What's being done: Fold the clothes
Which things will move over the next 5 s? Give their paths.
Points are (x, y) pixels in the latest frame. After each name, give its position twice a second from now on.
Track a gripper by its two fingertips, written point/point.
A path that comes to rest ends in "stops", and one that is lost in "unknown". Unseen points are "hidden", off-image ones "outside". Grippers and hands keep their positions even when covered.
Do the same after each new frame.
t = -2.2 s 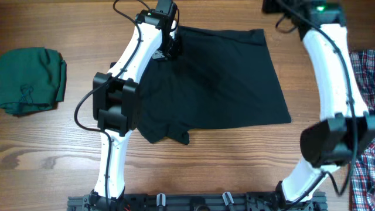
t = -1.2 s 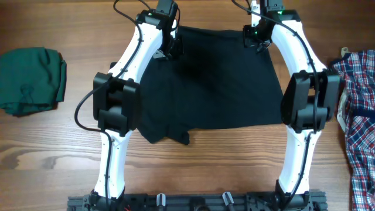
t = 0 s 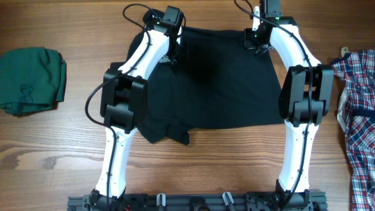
robot's right gripper: (249, 43)/(249, 43) (250, 34)/(250, 34) (251, 41)/(251, 41) (249, 43)/(249, 43) (249, 29)/(249, 29) (253, 24)/(254, 24) (260, 27)/(268, 29) (257, 26)/(263, 27) stops

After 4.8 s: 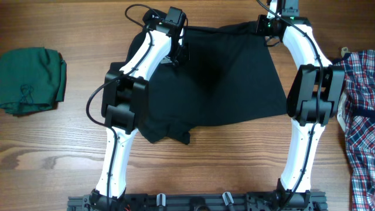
robot's left gripper: (181, 63)/(183, 62) (181, 63)/(183, 62) (181, 63)/(183, 62) (180, 57)/(182, 57) (135, 51)/(147, 48) (111, 75)/(124, 69) (134, 108)/(142, 102) (124, 100)/(132, 95) (114, 78)/(124, 74) (138, 106)/(151, 102) (145, 138)/(161, 127)
robot's right gripper: (256, 26)/(263, 27) (257, 30)/(259, 30) (258, 14)/(258, 14) (255, 1)/(276, 7) (268, 42)/(293, 49) (260, 61)/(289, 68) (246, 64)/(275, 67) (248, 64)/(273, 67) (247, 70)/(273, 72) (251, 67)/(279, 68) (250, 64)/(277, 65)

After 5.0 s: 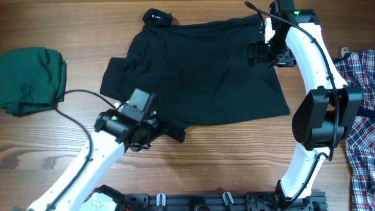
robot's left gripper: (145, 138)/(161, 127) (148, 142)/(159, 134) (135, 137)/(153, 123) (137, 139)/(152, 129) (138, 144)/(151, 134) (141, 133)/(151, 125) (142, 126)/(142, 126) (133, 109)/(133, 109) (136, 87)/(137, 86) (134, 117)/(150, 112) (138, 121)/(153, 118)

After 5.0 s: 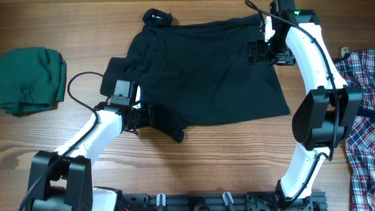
robot's left gripper: (138, 121)/(153, 118) (147, 117)/(147, 117) (140, 123)/(142, 123) (133, 126)/(147, 123) (147, 132)/(147, 132) (151, 129)/(151, 129) (147, 126)/(147, 126) (146, 122)/(147, 122) (141, 120)/(143, 119) (139, 121)/(145, 118) (133, 122)/(145, 117)
robot's right gripper: (249, 62)/(277, 63) (249, 63)/(277, 63) (249, 63)/(277, 63) (249, 63)/(277, 63) (249, 63)/(277, 63) (249, 63)/(277, 62) (249, 63)/(277, 62) (273, 76)/(303, 83) (264, 109)/(290, 116) (273, 110)/(282, 113) (275, 105)/(287, 109)

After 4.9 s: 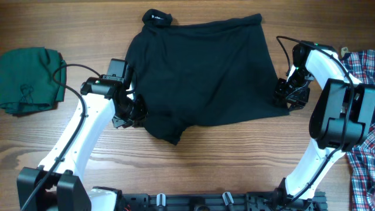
robot's left gripper: (137, 121)/(145, 118) (141, 127)/(156, 124) (145, 123)/(156, 124) (152, 127)/(152, 127) (140, 121)/(148, 120) (137, 123)/(151, 123) (136, 117)/(149, 115) (138, 97)/(145, 95) (136, 70)/(143, 68) (138, 79)/(138, 79) (158, 124)/(159, 124)
robot's right gripper: (275, 105)/(288, 110) (274, 104)/(288, 109) (274, 104)/(288, 109) (279, 108)/(279, 108) (281, 101)/(281, 101) (271, 94)/(293, 102) (273, 66)/(299, 73) (241, 66)/(267, 66) (242, 69)/(267, 69) (242, 65)/(267, 65) (242, 66)/(267, 66)

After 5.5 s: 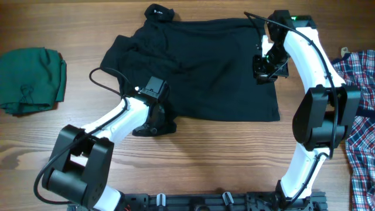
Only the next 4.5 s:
black t-shirt: (191, 70) (193, 76) (195, 83) (196, 89) (196, 89) (196, 89) (197, 89) (187, 78) (183, 74) (183, 74)
robot's left gripper: (151, 123)/(152, 123) (153, 129)/(153, 129) (170, 166)/(170, 166) (153, 96)/(153, 96) (148, 55)/(148, 55) (136, 55)/(136, 55) (139, 66)/(140, 66) (128, 43)/(130, 43) (124, 41)/(141, 35) (126, 43)/(145, 36)
robot's right gripper: (259, 82)/(259, 82) (259, 85)/(259, 85) (259, 84)/(259, 84) (257, 80)/(258, 80) (254, 57)/(254, 57) (254, 57)/(254, 57) (254, 57)/(254, 57) (252, 35)/(252, 35) (248, 37)/(248, 37) (240, 37)/(240, 37)

